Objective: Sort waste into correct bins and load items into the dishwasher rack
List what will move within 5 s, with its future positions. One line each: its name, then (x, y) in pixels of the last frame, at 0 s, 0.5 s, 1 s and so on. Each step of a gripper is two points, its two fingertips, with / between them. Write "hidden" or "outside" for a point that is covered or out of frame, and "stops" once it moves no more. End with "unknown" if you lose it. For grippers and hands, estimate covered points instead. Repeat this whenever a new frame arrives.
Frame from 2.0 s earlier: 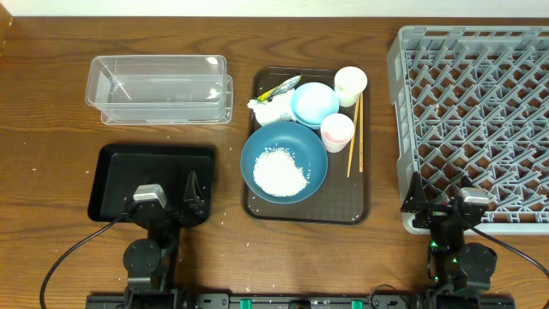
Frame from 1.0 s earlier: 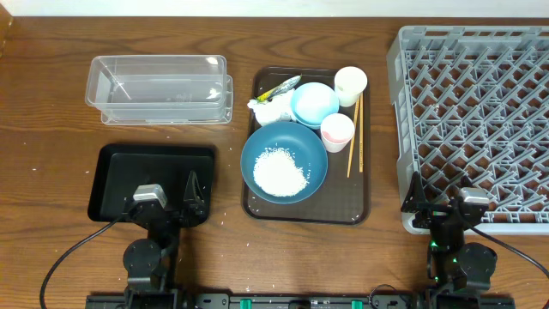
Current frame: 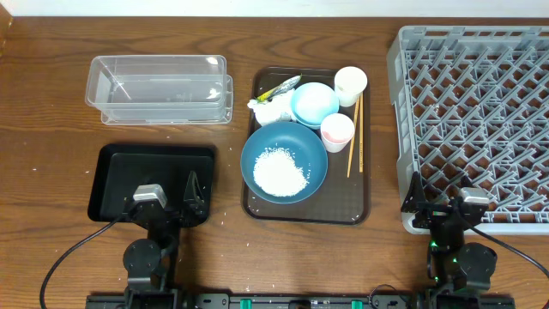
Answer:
robot's left gripper: (150, 179)/(192, 174) (150, 179)/(192, 174) (150, 179)/(192, 174) (150, 179)/(192, 174) (174, 177)/(208, 177) (215, 188)/(235, 194) (210, 180)/(233, 184) (203, 175)/(234, 166) (237, 188)/(267, 184) (263, 181)/(307, 190) (281, 180)/(315, 185)

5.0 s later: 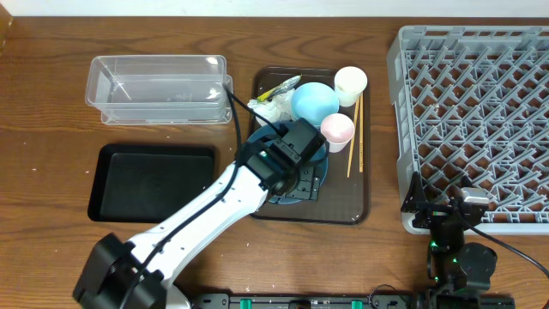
large blue plate: (284, 162) (284, 162) (284, 162) (284, 162) (283, 162) (278, 164) (269, 168) (268, 168) (268, 168) (267, 168) (258, 172)
white rice: hidden hidden hidden (280, 173) (279, 172) (273, 173) (263, 176) (262, 177) (262, 177) (261, 177) (254, 180)
robot's left gripper: (281, 180)/(315, 185) (284, 180)/(314, 184) (305, 180)/(334, 187) (303, 176)/(330, 183) (302, 183)/(325, 189) (306, 188)/(318, 191) (304, 192)/(310, 193) (304, 178)/(313, 180) (297, 181)/(323, 188) (291, 191)/(310, 196) (295, 189)/(298, 190)

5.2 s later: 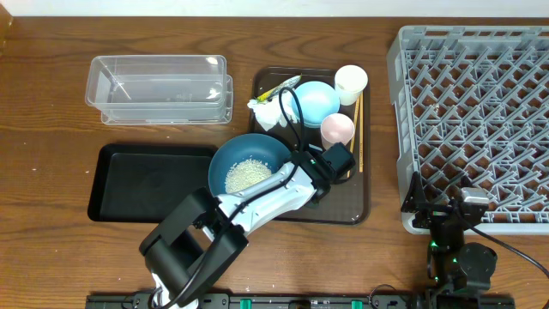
large blue plate: (252, 174) (252, 166) (217, 152) (185, 154) (178, 155) (190, 159) (197, 159) (201, 160) (205, 160) (208, 161) (209, 160)
white rice: (250, 182) (254, 176) hidden (187, 179) (175, 179) (184, 183) (189, 179) (191, 180) (192, 182) stops
black bin: (153, 184) (150, 184) (150, 184) (150, 184) (150, 184) (150, 184) (150, 184) (155, 183) (160, 182) (166, 181) (171, 181)
robot's left gripper: (293, 188)/(295, 189) (299, 177)/(300, 177) (264, 155)/(265, 155) (222, 140)/(223, 140) (208, 133)/(209, 133) (216, 140)/(217, 140) (219, 135)/(219, 135) (209, 138)/(210, 138) (214, 145)/(214, 145) (220, 138)/(220, 138) (221, 135)/(222, 135)

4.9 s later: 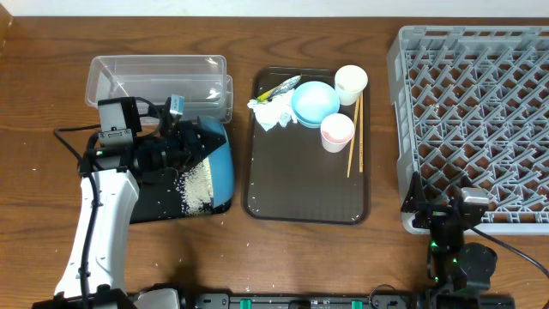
large blue plate: (213, 162) (195, 153) (178, 152) (179, 156) (180, 160) (180, 166) (191, 175) (224, 187) (265, 187) (283, 183) (288, 179)
robot's left gripper: (222, 138)/(223, 137) (195, 128)/(196, 128) (176, 127)/(176, 126) (162, 127)/(162, 127) (167, 133)/(167, 132) (170, 144)/(170, 143) (183, 152)/(183, 152) (237, 177)/(238, 177) (303, 189)/(305, 190) (324, 180)/(326, 180) (323, 181)/(340, 183)

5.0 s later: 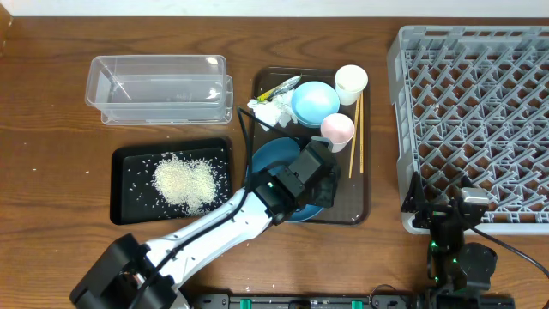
robot's left gripper: (323, 181)/(340, 183) (299, 168)/(324, 172) (259, 158)/(294, 164) (259, 136)/(302, 147) (236, 68)/(275, 72) (260, 65)/(291, 78) (259, 76)/(286, 92) (257, 77)/(283, 93) (259, 80)/(282, 93) (267, 86)/(278, 93) (272, 79)/(273, 79)

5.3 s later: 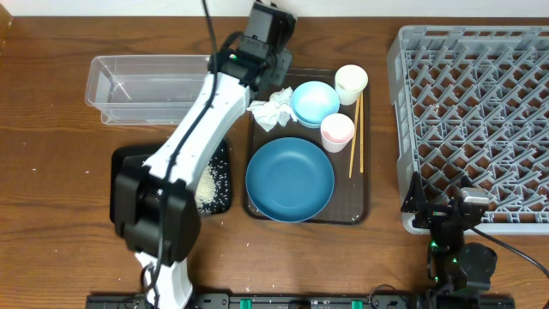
robot's left gripper: (269, 50)/(270, 50) (203, 42)/(204, 42) (170, 56)/(174, 52) (171, 64)/(171, 63) (157, 83)/(167, 58) (198, 62)/(213, 50) (256, 73)/(277, 74) (258, 90)/(276, 95) (260, 97)/(279, 103) (261, 98)/(280, 105) (273, 96)/(274, 97)

